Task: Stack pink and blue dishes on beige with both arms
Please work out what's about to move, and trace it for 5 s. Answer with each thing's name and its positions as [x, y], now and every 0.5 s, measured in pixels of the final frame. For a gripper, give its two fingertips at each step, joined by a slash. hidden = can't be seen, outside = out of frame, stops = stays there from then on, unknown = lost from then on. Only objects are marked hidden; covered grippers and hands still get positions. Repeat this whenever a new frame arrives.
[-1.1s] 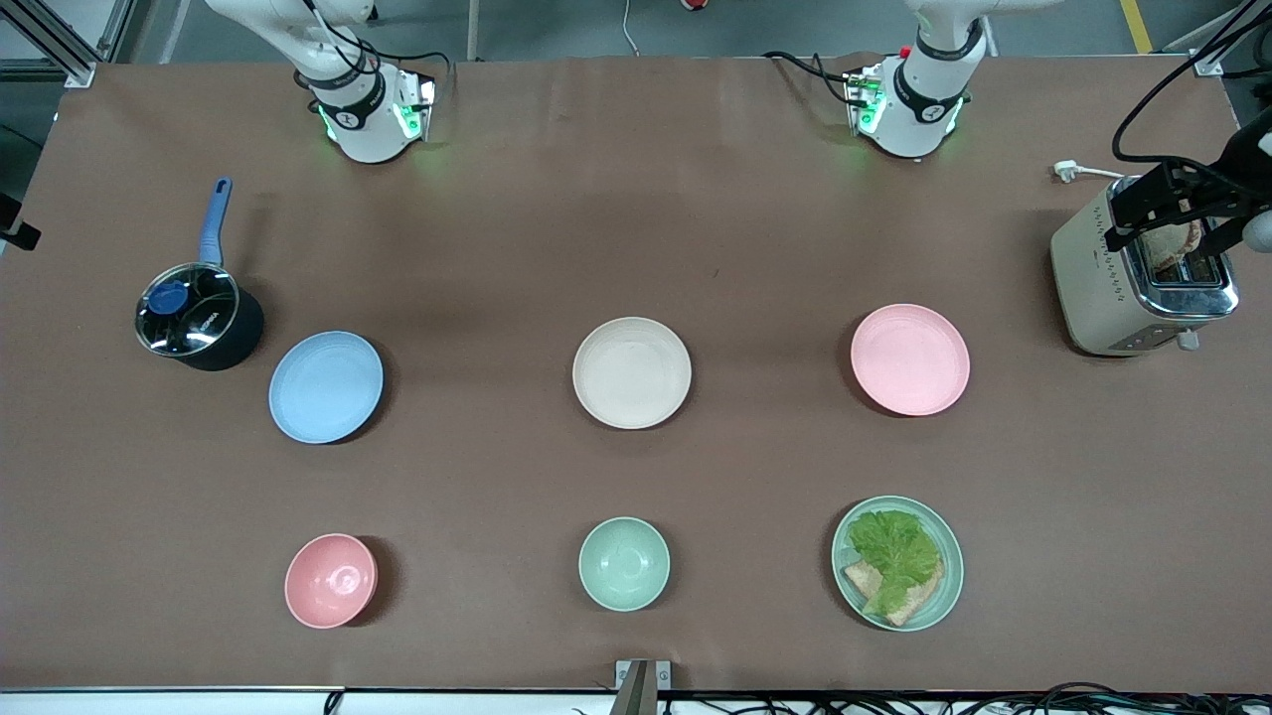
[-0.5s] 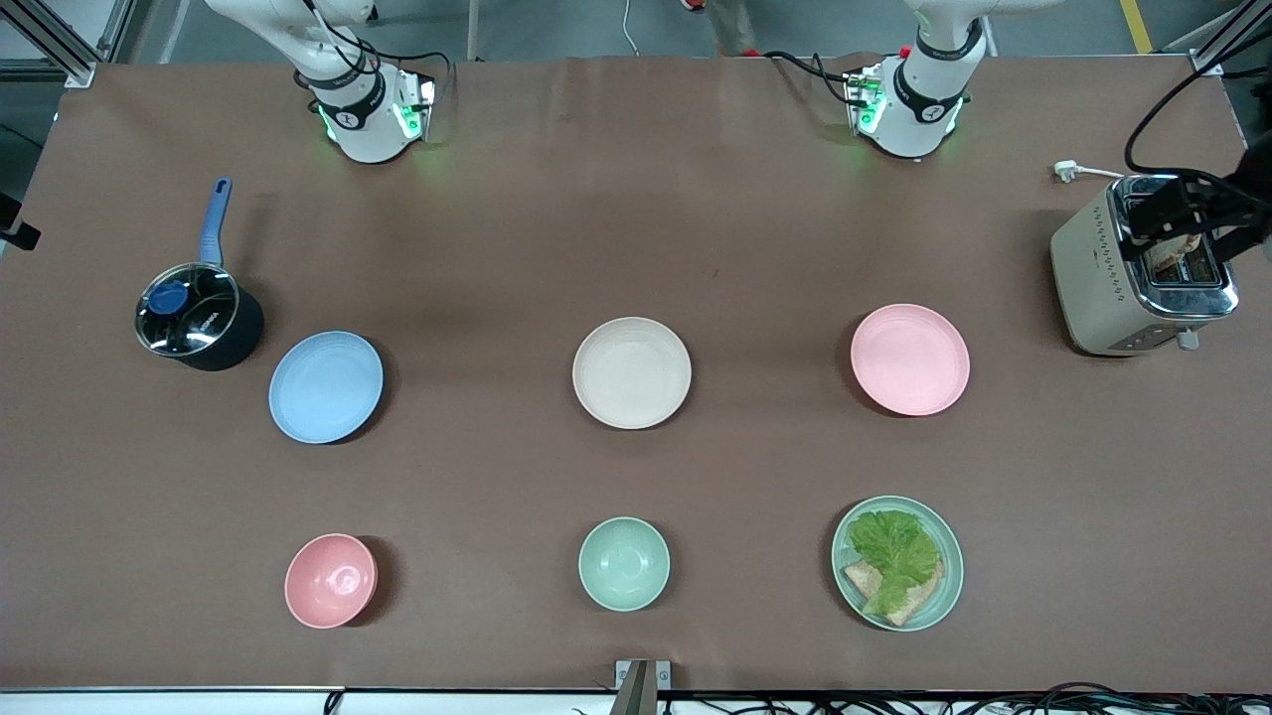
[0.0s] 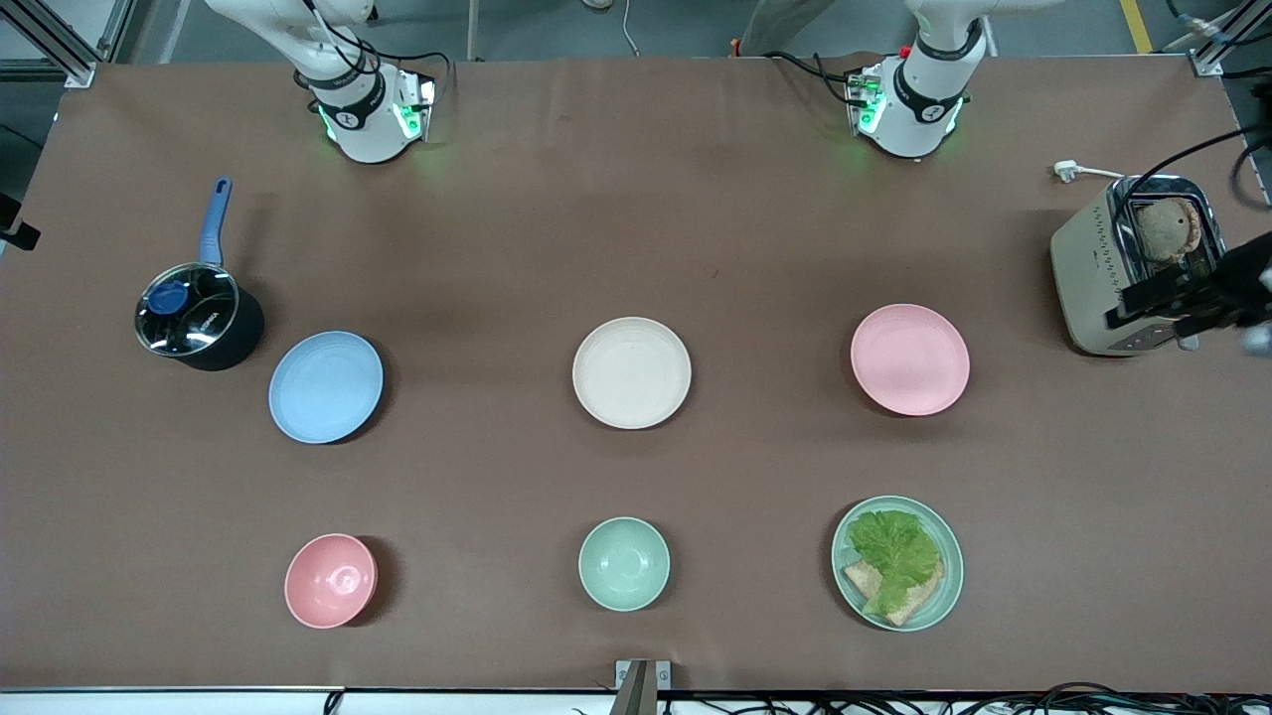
pink plate: [910, 360] [910, 360] [910, 360] [910, 360] [907, 362] [833, 365] [739, 378] [666, 388] [637, 374] stops
blue plate: [326, 387] [326, 387] [326, 387] [326, 387] [326, 387] [326, 387] [321, 388] [320, 393] [335, 405] [426, 408] [524, 392]
robot's left gripper: [1111, 321]/[1176, 329] [1021, 344]/[1071, 358] [976, 356]/[1013, 365] [957, 363]/[984, 367] [960, 363]/[963, 364] [915, 373]/[917, 374] [778, 360]/[780, 360] [716, 366]/[718, 366] [683, 346]/[690, 343] [682, 359]/[725, 343] [768, 391]/[830, 375]
robot's right gripper: outside/[32, 242] outside/[49, 247] [91, 339]/[159, 346] [206, 395]/[255, 397] [221, 399]/[256, 395] [259, 394]/[283, 390] [274, 389]/[284, 387] [258, 392]/[259, 392] [267, 404]/[269, 404] [367, 408]/[369, 408] [468, 384]/[470, 384]

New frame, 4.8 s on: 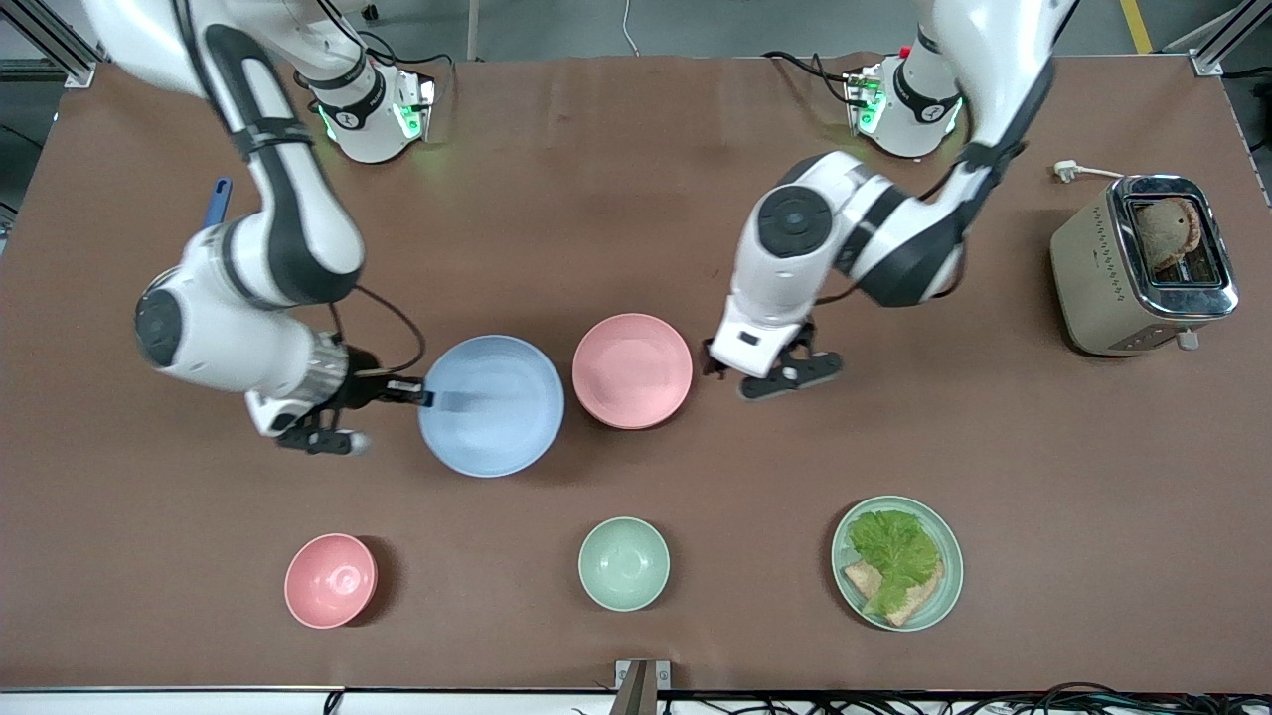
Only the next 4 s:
blue plate: [491, 405] [573, 372] [618, 352] [623, 357] [626, 362] stops
robot's left gripper: [721, 374]/[779, 356] [817, 401]/[884, 388] [913, 381]/[989, 380] [1064, 292]/[1154, 299] [1140, 250]/[1231, 250] [1164, 247]/[1257, 243] [1126, 253]/[1219, 253] [1067, 259]/[1157, 266] [1106, 268]/[1197, 271]
robot's right gripper: [428, 399]/[430, 399] [512, 365]/[514, 365] [561, 344]/[563, 344] [561, 347]/[565, 348] [540, 352]/[571, 353] [335, 347]/[394, 354] [154, 320]/[220, 339] outside/[53, 242] outside/[73, 231]

